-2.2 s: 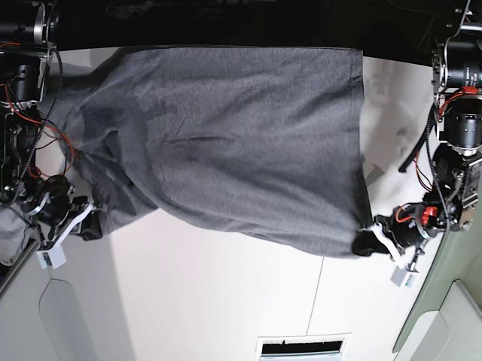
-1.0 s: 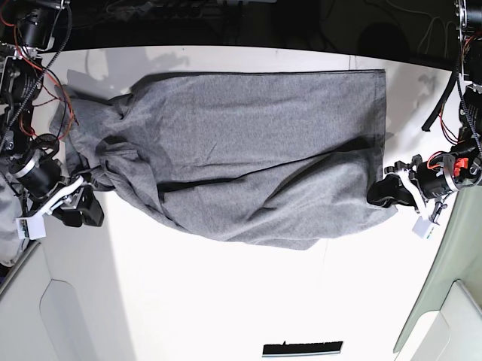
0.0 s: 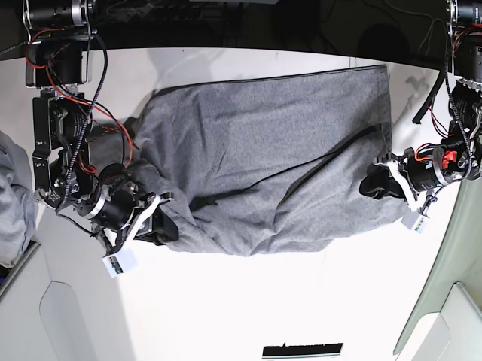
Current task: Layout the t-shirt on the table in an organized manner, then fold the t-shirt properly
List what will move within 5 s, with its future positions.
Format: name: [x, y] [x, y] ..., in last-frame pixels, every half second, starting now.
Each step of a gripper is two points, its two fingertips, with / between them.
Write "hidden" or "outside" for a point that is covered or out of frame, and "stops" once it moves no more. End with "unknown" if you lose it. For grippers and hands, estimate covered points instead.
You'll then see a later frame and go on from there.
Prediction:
grey t-shirt: [264, 161] [267, 159] [267, 158] [260, 153] [256, 150] [257, 152] [251, 158] [249, 160] [251, 160] [252, 161] [257, 161]
robot's left gripper: [362, 195]/[356, 192] [358, 195]/[352, 192] [356, 190]/[350, 187] [360, 189]/[354, 186] [357, 178]/[351, 175] [380, 201]/[373, 199] [382, 177]/[375, 176] [382, 178]/[376, 176] [384, 194]/[377, 191] [382, 193]/[370, 188] [349, 157]/[337, 152]
robot's right gripper: [174, 241]/[171, 242] [186, 226]/[163, 235] [137, 204]/[120, 204] [120, 149]/[101, 152] [150, 227]/[126, 226] [181, 198]/[180, 198] [139, 273]/[138, 273] [139, 266]/[111, 267] [134, 205]/[108, 212] [189, 169]/[164, 188] [172, 178]/[166, 182]

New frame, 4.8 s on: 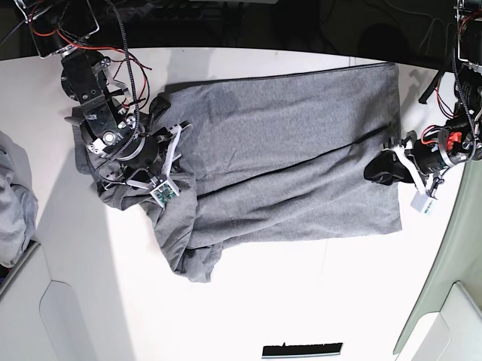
grey t-shirt: [253, 161] [259, 161] [253, 160] [255, 160] [255, 158] [256, 156] [253, 155] [247, 155] stops
robot's left gripper: [371, 182]/[360, 177] [337, 133]/[325, 127] [343, 130]/[332, 123] [376, 133]/[365, 125] [392, 158]/[380, 150] [340, 160]/[329, 152] [346, 134]/[335, 128] [375, 137]/[364, 131] [388, 158]/[377, 152] [426, 142]/[415, 139] [426, 112]/[411, 110]
robot's right gripper: [178, 179]/[165, 188] [138, 246]/[137, 247] [114, 248]/[83, 251] [124, 160]/[95, 162] [147, 134]/[115, 141] [174, 199]/[144, 202] [149, 209]/[148, 209] [79, 220]/[58, 216] [89, 160]/[71, 157] [92, 114]/[73, 112] [155, 110]/[136, 112]

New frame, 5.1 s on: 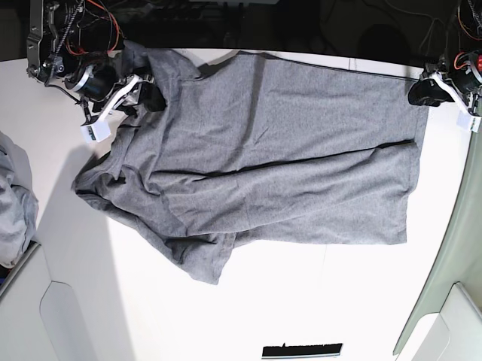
grey t-shirt: [245, 155] [234, 154] [220, 150] [220, 150] [220, 150] [220, 152] [220, 152] [220, 153] [219, 152] [216, 146] [215, 145]
robot's left gripper: [422, 108]/[406, 105] [416, 106]/[413, 106] [416, 107]/[413, 107] [436, 179]/[433, 178] [374, 224]/[373, 224] [347, 229]/[347, 229] [329, 246]/[329, 246] [333, 216]/[332, 215] [325, 236]/[324, 235] [315, 245]/[315, 245] [355, 189]/[355, 188]
robot's right gripper: [160, 110]/[141, 112] [89, 122]/[87, 122] [68, 101]/[54, 97] [81, 163]/[81, 163] [204, 137]/[204, 137] [214, 110]/[214, 111] [211, 113]/[211, 113] [202, 141]/[202, 141] [212, 102]/[212, 102] [194, 89]/[194, 89] [232, 201]/[232, 201]

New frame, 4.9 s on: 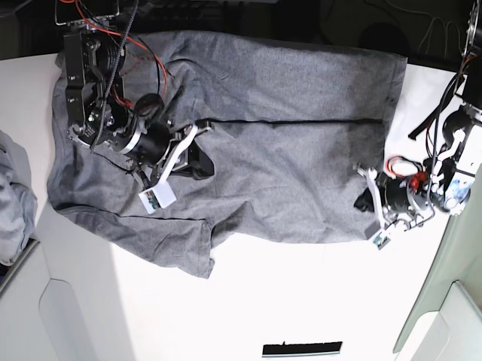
robot's left gripper: [348, 211]/[347, 210] [331, 112]/[331, 111] [318, 70]/[318, 69] [318, 59]/[318, 58] [359, 162]/[359, 161] [306, 211]/[305, 211] [319, 207]/[319, 207] [331, 246]/[331, 246] [337, 227]/[336, 227] [331, 208]/[331, 207] [329, 200]/[329, 199]
robot's right gripper: [213, 177]/[213, 177] [308, 190]/[307, 190] [263, 194]/[262, 194] [242, 214]/[242, 214] [267, 197]/[267, 198] [290, 118]/[290, 119] [284, 101]/[283, 101] [290, 88]/[290, 88] [214, 204]/[214, 204] [203, 238]/[185, 243] [213, 237]/[195, 244]

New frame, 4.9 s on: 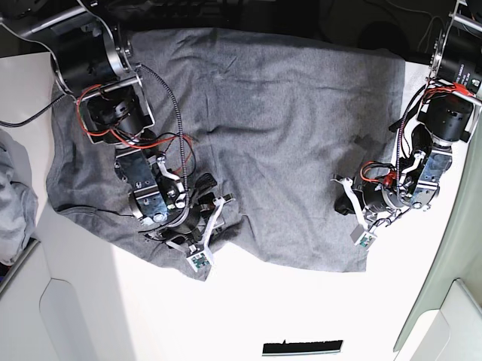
robot's left gripper: [330, 202]/[329, 201] [328, 193]/[328, 193] [335, 181]/[335, 180] [335, 180]/[335, 180] [344, 178]/[343, 177] [352, 173]/[351, 173] [357, 172]/[353, 168] [359, 173]/[354, 169] [347, 182]/[342, 177] [333, 160]/[328, 154] [360, 161]/[356, 157]
robot's right gripper: [217, 240]/[198, 247] [196, 238]/[177, 245] [159, 249]/[141, 255] [154, 242]/[146, 245] [141, 263]/[141, 263] [76, 282]/[50, 281] [101, 253]/[73, 248] [148, 236]/[118, 242] [129, 253]/[128, 253] [128, 296]/[103, 303] [127, 244]/[108, 247]

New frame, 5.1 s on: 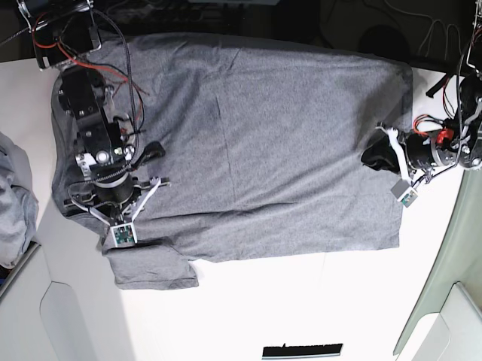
grey t-shirt: [225, 150] [225, 150] [228, 161] [229, 167] [229, 168] [229, 168] [229, 168] [229, 168] [229, 168] [228, 168] [223, 180]
robot's left gripper: [363, 161]/[358, 156] [375, 127]/[370, 124] [364, 157]/[363, 157] [375, 198]/[370, 197] [396, 145]/[389, 140] [410, 109]/[398, 103] [406, 83]/[388, 77] [400, 79]/[382, 71] [386, 77]/[368, 67] [385, 85]/[384, 85] [411, 122]/[410, 122]
robot's right gripper: [129, 232]/[125, 232] [141, 145]/[140, 145] [140, 173]/[140, 173] [139, 220]/[139, 220] [70, 172]/[65, 172] [62, 92]/[44, 91] [79, 92]/[65, 89] [90, 90]/[75, 88] [91, 89]/[78, 87] [73, 98]/[73, 98] [26, 117]/[25, 117]

